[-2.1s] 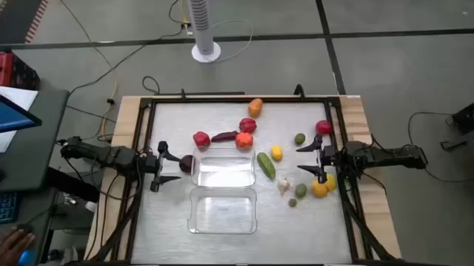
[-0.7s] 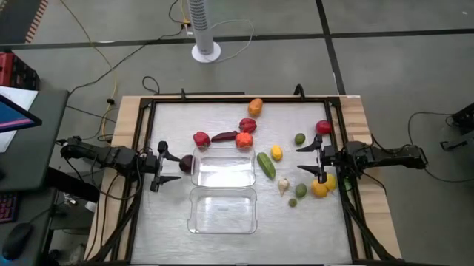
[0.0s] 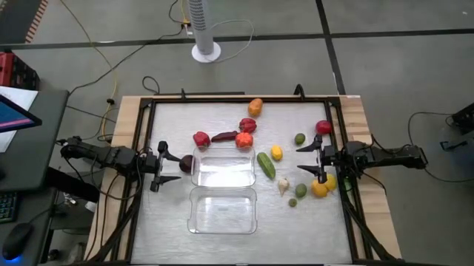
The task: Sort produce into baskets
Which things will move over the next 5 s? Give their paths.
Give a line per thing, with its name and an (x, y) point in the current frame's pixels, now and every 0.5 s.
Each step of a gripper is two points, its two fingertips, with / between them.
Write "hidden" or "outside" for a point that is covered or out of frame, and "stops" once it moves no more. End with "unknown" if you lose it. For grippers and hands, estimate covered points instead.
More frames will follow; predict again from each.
yellow lemon: (276, 152) (276, 152) (276, 152) (276, 152) (276, 152) (276, 152) (276, 152) (276, 152) (277, 152) (270, 154) (249, 158)
robot's left gripper: (184, 163)/(181, 178) (184, 163)/(181, 178) (184, 163)/(181, 178) (184, 163)/(181, 177) (184, 160)/(182, 173) (183, 152)/(182, 165) (169, 134)/(170, 148) (164, 109)/(171, 122) (178, 114)/(185, 129) (181, 118)/(187, 132) (186, 128)/(189, 142)
robot's right gripper: (297, 166)/(296, 150) (297, 166)/(296, 150) (297, 166)/(296, 150) (297, 166)/(296, 150) (299, 163)/(297, 147) (302, 154)/(301, 140) (295, 151)/(297, 139) (278, 155)/(284, 141) (272, 156)/(281, 144) (274, 156)/(280, 148) (245, 164)/(248, 151)

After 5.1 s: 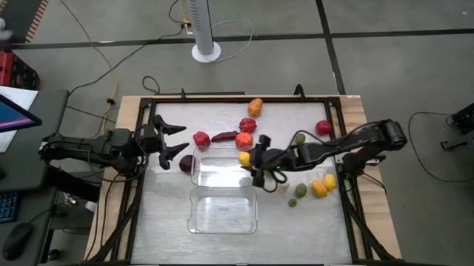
yellow lemon: (245, 159) (231, 164) (216, 166) stops
green cucumber: (266, 166) (266, 166) (266, 166) (264, 163) (262, 160) (247, 194) (240, 203) stops
robot's right gripper: (240, 167)/(243, 153) (246, 168)/(251, 149) (261, 172)/(270, 158) (263, 171)/(270, 160) (271, 163)/(277, 154) (248, 212)/(247, 197) (262, 201)/(265, 183) (277, 194)/(284, 181) (276, 192)/(282, 179) (274, 191)/(278, 177) (274, 186)/(276, 178)

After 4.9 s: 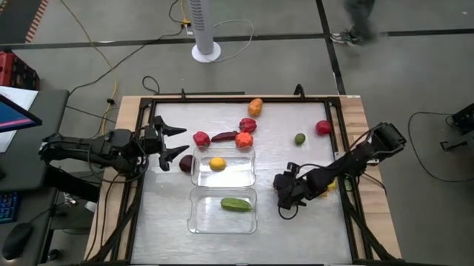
white garlic bulb: (278, 186) hidden (242, 204) (232, 220) (224, 214) stops
small green avocado: hidden hidden hidden (301, 191) hidden hidden hidden hidden (245, 172) stops
robot's right gripper: (274, 189)/(277, 180) (262, 183)/(265, 172) (239, 215)/(236, 201) (249, 210)/(248, 190) (289, 203)/(293, 186) (297, 197)/(303, 182) (301, 193)/(305, 181) (269, 182)/(273, 169) (239, 175)/(243, 158) (276, 201)/(280, 183) (290, 205)/(296, 192)

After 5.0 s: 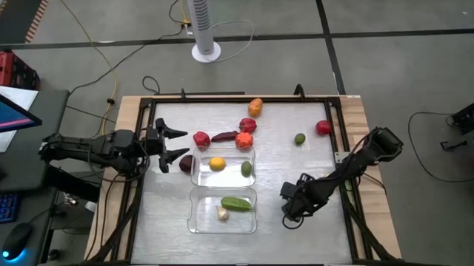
green lime: (300, 139) (300, 139) (300, 139) (300, 139) (300, 139) hidden hidden hidden (247, 158) (229, 163) (206, 169)
robot's left gripper: (188, 134)/(190, 148) (188, 134)/(190, 148) (188, 134)/(190, 148) (188, 133)/(190, 148) (188, 133)/(190, 148) (187, 133)/(190, 147) (187, 133)/(190, 147) (187, 132)/(190, 146) (186, 129)/(190, 144) (187, 133)/(190, 147) (184, 155)/(186, 167)
robot's right gripper: (290, 205)/(296, 192) (294, 204)/(298, 196) (280, 187)/(282, 181) (242, 174)/(243, 166) (252, 158)/(257, 142) (286, 140)/(299, 130) (293, 144)/(307, 136) (288, 144)/(296, 138) (248, 159)/(251, 148) (249, 164)/(255, 148) (268, 171)/(274, 156)

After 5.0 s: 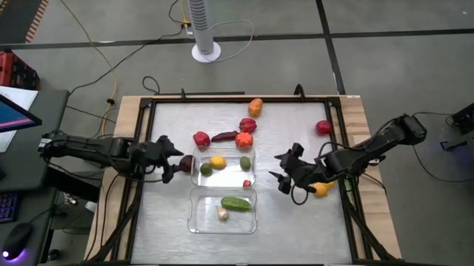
dark red apple: (187, 164) (187, 164) (187, 159) (187, 156) (186, 156) (186, 155) (181, 137) (206, 165) (215, 179) (221, 178) (223, 177)
robot's left gripper: (184, 155)/(186, 167) (176, 153)/(183, 163) (180, 153)/(189, 165) (182, 148)/(191, 161) (181, 147)/(190, 159) (185, 149)/(191, 158) (177, 132)/(186, 141) (205, 155)/(207, 168) (202, 140)/(209, 156) (193, 129)/(202, 139) (195, 121)/(205, 129)

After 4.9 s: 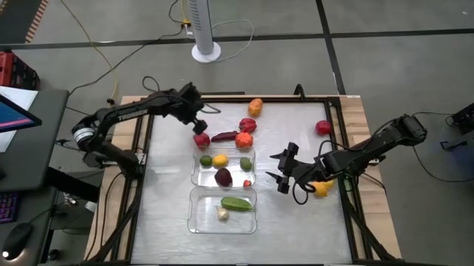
white garlic bulb: (222, 214) (222, 214) (222, 214) (222, 214) (222, 214) (222, 214) (222, 214) (222, 214) hidden hidden (207, 219)
red bell pepper: (201, 140) (201, 140) (202, 140) (202, 140) (211, 128) (226, 155) (227, 198) (228, 204) (241, 199) stops
robot's left gripper: (196, 119)/(205, 129) (193, 130)/(205, 136) (194, 134)/(208, 138) (196, 137)/(207, 143) (205, 125)/(214, 132) (228, 143)/(230, 155) (228, 191)/(225, 208) (227, 189)/(226, 210) (235, 188)/(232, 210) (228, 166)/(226, 187) (198, 140)/(197, 165)
robot's right gripper: (265, 172)/(270, 156) (265, 171)/(269, 156) (265, 175)/(269, 158) (265, 175)/(269, 158) (265, 175)/(269, 158) (267, 171)/(271, 156) (266, 171)/(271, 155) (267, 175)/(271, 159) (269, 172)/(274, 157) (301, 181)/(308, 168) (310, 191)/(319, 180)

